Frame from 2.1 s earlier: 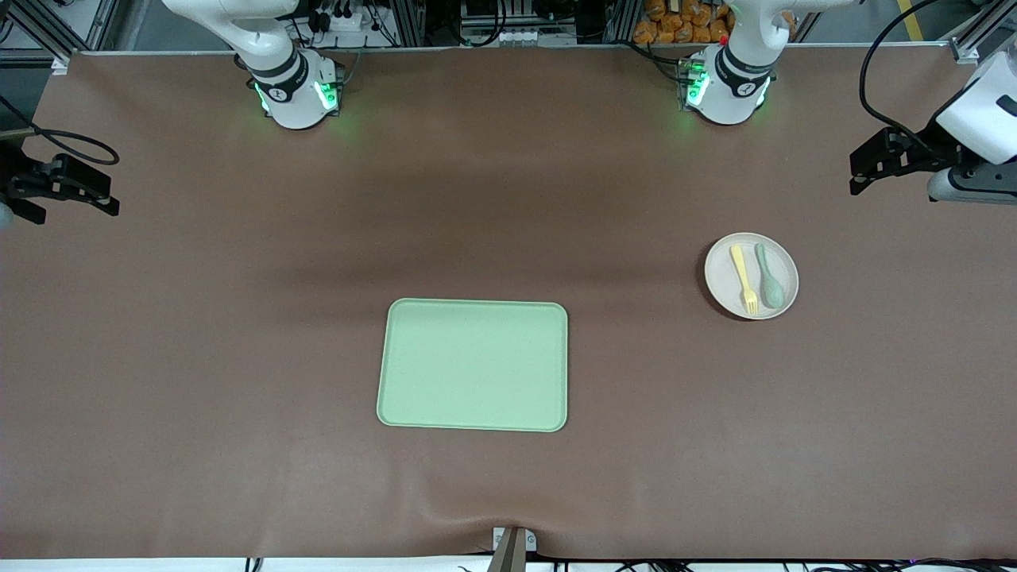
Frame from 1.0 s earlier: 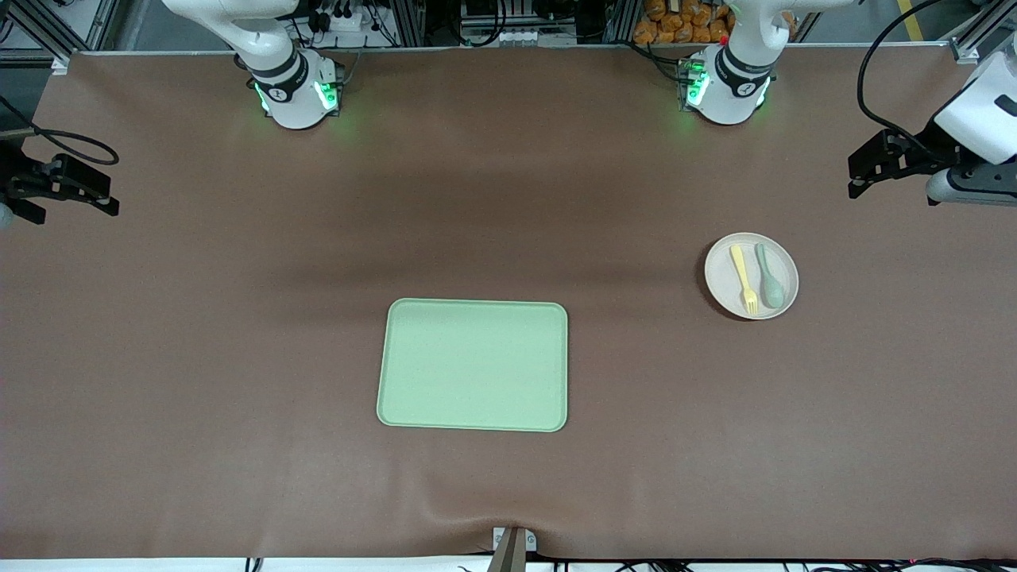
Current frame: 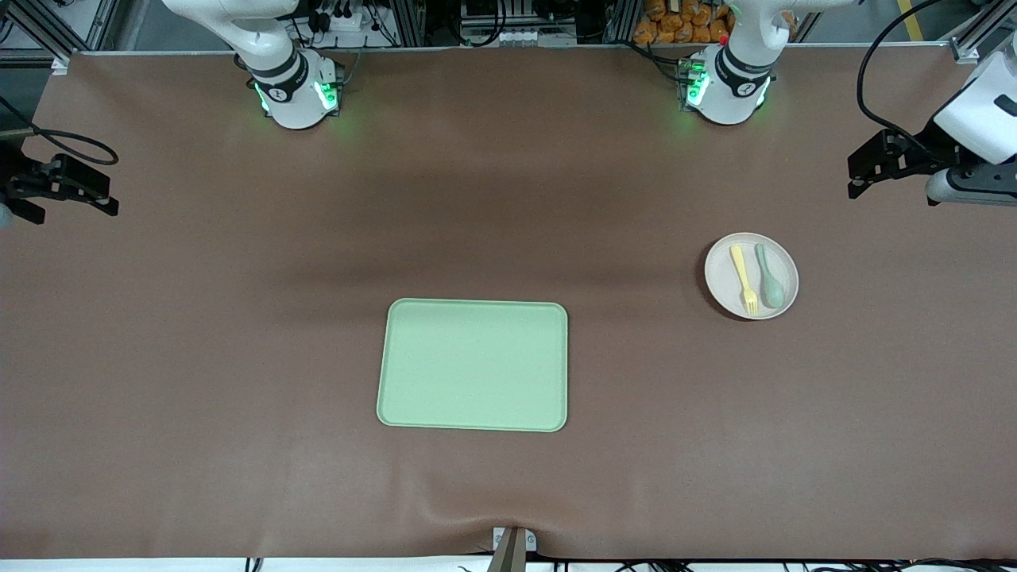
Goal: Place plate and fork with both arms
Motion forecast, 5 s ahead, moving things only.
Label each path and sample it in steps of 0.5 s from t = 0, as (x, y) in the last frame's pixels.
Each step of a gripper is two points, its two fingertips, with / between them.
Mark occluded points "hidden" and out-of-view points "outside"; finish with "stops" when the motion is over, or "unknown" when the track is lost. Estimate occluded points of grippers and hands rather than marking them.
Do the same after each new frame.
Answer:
robot's left gripper: (853, 193)/(924, 199) (852, 199)/(923, 205) (880, 251)/(939, 248) (853, 278)/(902, 272) (815, 286)/(857, 280) (795, 285)/(834, 278) (778, 279)/(815, 272) (777, 278)/(812, 272) (780, 278)/(796, 275) (785, 277)/(793, 276) (789, 283)/(794, 282)

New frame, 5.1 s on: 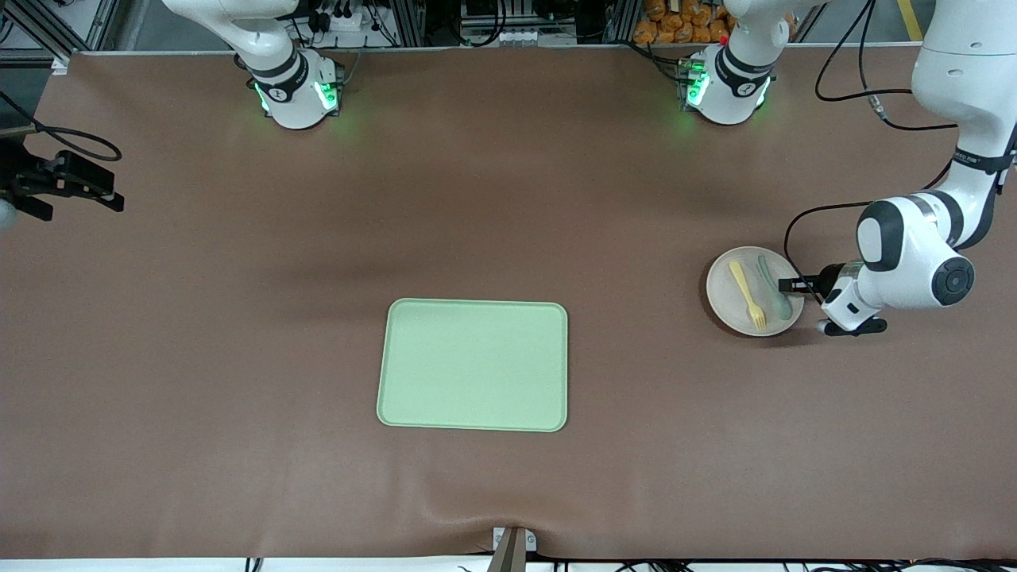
round beige plate: (755, 291) (726, 306) (711, 306) (696, 304) (665, 307) (596, 321) (552, 339) (532, 354) (519, 361) (511, 365) (505, 368)
yellow fork: (747, 296) (720, 309) (703, 309) (687, 308) (656, 310) (588, 325) (546, 344) (526, 359) (513, 368) (504, 371) (499, 372)
pale green spoon: (775, 291) (748, 304) (732, 306) (717, 306) (685, 310) (617, 326) (575, 343) (556, 356) (543, 364) (533, 366) (526, 365)
robot's left gripper: (788, 285)/(793, 285) (763, 301)/(767, 301) (753, 307)/(756, 307) (746, 301)/(749, 302) (709, 312)/(712, 314) (633, 322)/(636, 323) (590, 339)/(593, 339) (573, 352)/(576, 353) (559, 360)/(562, 361) (546, 360)/(549, 361) (540, 362)/(560, 367)
robot's right gripper: (58, 211)/(123, 202) (56, 210)/(121, 202) (54, 210)/(118, 202) (54, 210)/(118, 202) (52, 210)/(116, 202) (50, 209)/(114, 202) (46, 209)/(110, 202) (37, 215)/(101, 209) (24, 222)/(87, 220) (41, 228)/(102, 225) (52, 234)/(111, 230)

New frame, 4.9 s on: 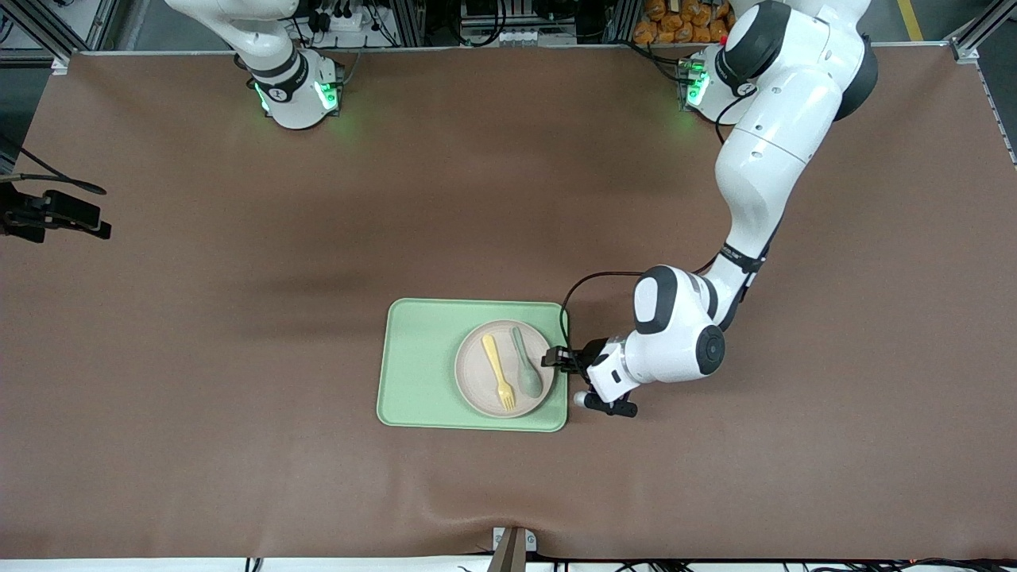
robot's left gripper: (541, 362)/(557, 366) (545, 369)/(579, 377) (594, 366)/(629, 376) (702, 346)/(741, 356) (818, 332)/(863, 335) (877, 303)/(933, 299) (921, 235)/(987, 230) (909, 171)/(981, 167) (915, 148)/(990, 150) stops
robot's right gripper: (49, 233)/(109, 229) (116, 258)/(169, 249) (225, 315)/(277, 301) (360, 362)/(409, 337) (407, 388)/(449, 358) (448, 391)/(481, 366) (462, 388)/(490, 365) (468, 383)/(493, 361) (474, 379)/(497, 360) (478, 377)/(500, 357) (489, 370)/(498, 362)

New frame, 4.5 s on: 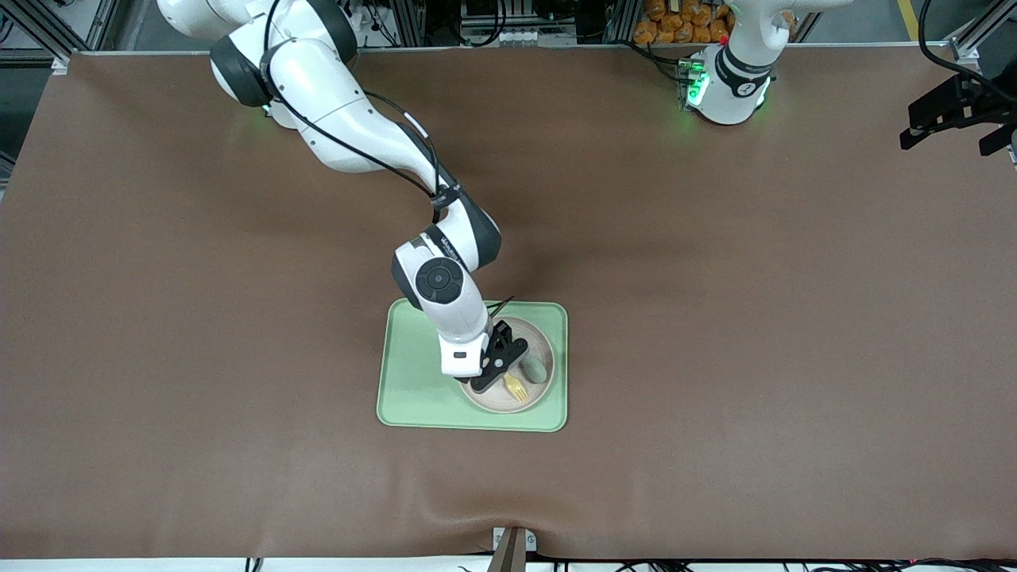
yellow fork: (502, 369) (501, 371) (500, 373) (499, 375) (473, 376) (448, 376) (423, 377) stops
robot's left gripper: (904, 144)/(976, 150) (909, 145)/(982, 149) (899, 149)/(971, 154) (889, 162)/(958, 166) (889, 165)/(957, 167) (889, 165)/(957, 167) (889, 165)/(957, 168) (888, 165)/(956, 168) (888, 167)/(955, 169) (885, 167)/(953, 169) (878, 171)/(946, 174)
robot's right gripper: (478, 377)/(500, 357) (489, 370)/(498, 362) (488, 371)/(495, 365) (487, 368)/(494, 363) (477, 371)/(485, 365) (435, 375)/(444, 371) (414, 365)/(422, 363) (414, 359)/(426, 358) (401, 360)/(439, 359) (361, 368)/(409, 369) (239, 359)/(294, 362)

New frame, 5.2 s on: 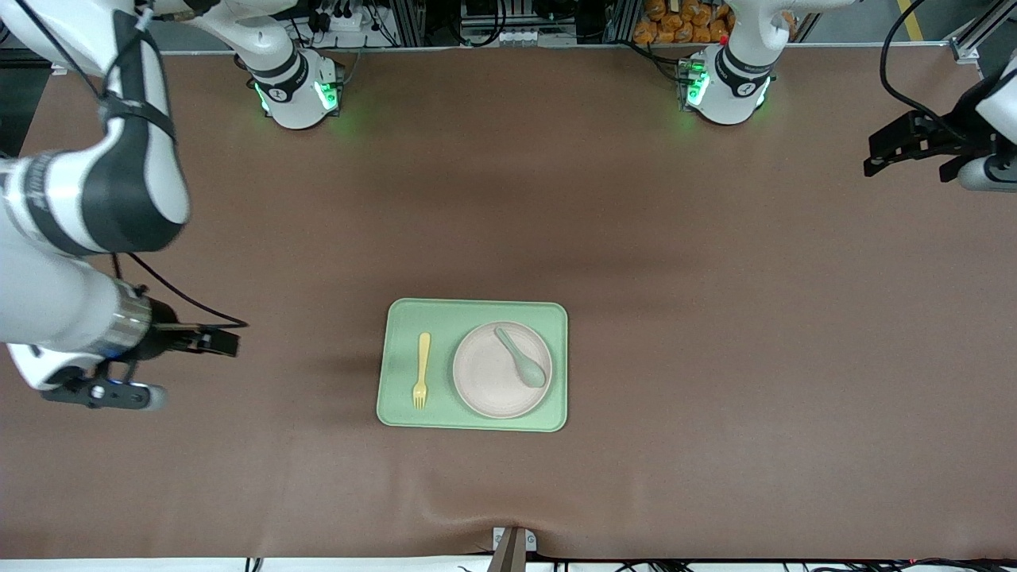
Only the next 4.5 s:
robot's left gripper: (869, 171)/(938, 175) (855, 170)/(925, 176) (859, 178)/(928, 183) (845, 184)/(914, 186) (844, 193)/(912, 195) stops
robot's right gripper: (180, 342)/(236, 347) (75, 279)/(135, 286) (81, 228)/(139, 234) (76, 224)/(135, 230) (50, 223)/(116, 226) stops

